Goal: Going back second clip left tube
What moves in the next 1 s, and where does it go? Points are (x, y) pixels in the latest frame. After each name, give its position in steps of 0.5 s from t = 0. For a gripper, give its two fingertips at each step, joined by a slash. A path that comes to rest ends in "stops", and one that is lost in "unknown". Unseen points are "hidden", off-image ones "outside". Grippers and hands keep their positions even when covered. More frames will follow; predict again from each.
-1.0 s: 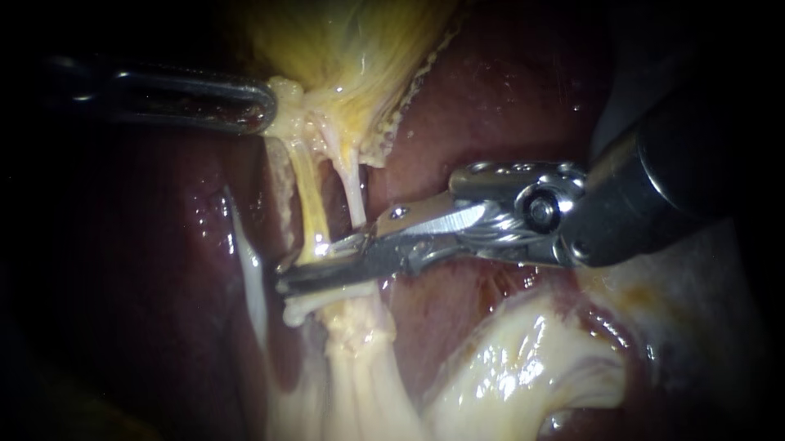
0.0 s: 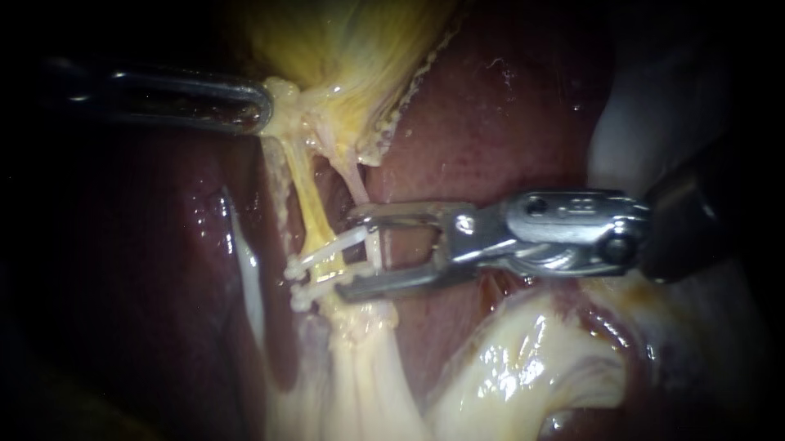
left gripper: (270, 102)/(269, 113) (268, 102)/(267, 112) (292, 114)/(290, 125)
right gripper: (351, 217)/(339, 292) (445, 205)/(440, 291) (483, 205)/(482, 294)

